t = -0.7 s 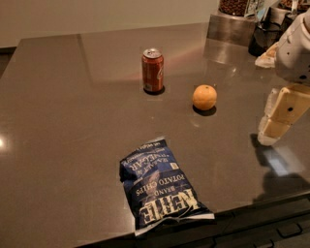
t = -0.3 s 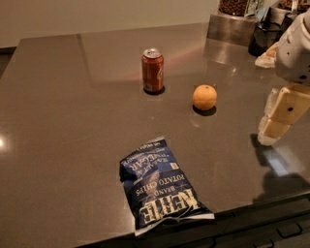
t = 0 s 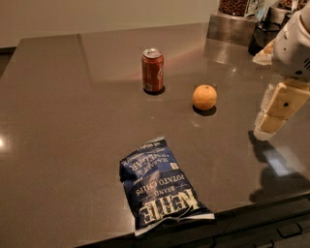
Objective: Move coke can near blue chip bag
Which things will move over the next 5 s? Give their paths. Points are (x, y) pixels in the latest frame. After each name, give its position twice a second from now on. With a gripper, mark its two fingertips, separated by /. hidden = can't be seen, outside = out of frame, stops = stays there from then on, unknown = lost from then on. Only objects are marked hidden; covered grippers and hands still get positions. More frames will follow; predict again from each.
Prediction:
red coke can: (153, 71) (153, 71) (153, 71) (153, 71) (153, 71) (153, 71) (153, 71) (150, 72) (150, 74) (154, 79) (157, 89)
robot gripper: (260, 136)/(255, 60) (234, 117)/(236, 52) (211, 104)/(220, 46) (188, 94)/(204, 42) (165, 85)/(187, 39) (153, 85)/(175, 43) (140, 84)/(163, 47) (140, 77)/(151, 58) (142, 78)/(151, 62) (146, 84)/(154, 66) (150, 95)/(157, 74)

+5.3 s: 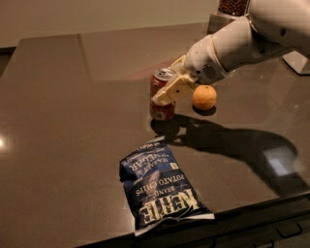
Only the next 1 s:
red coke can: (163, 94) (164, 104) (161, 110)
robot gripper: (156, 100)/(163, 79) (157, 111)/(162, 88) (155, 117)/(159, 95)

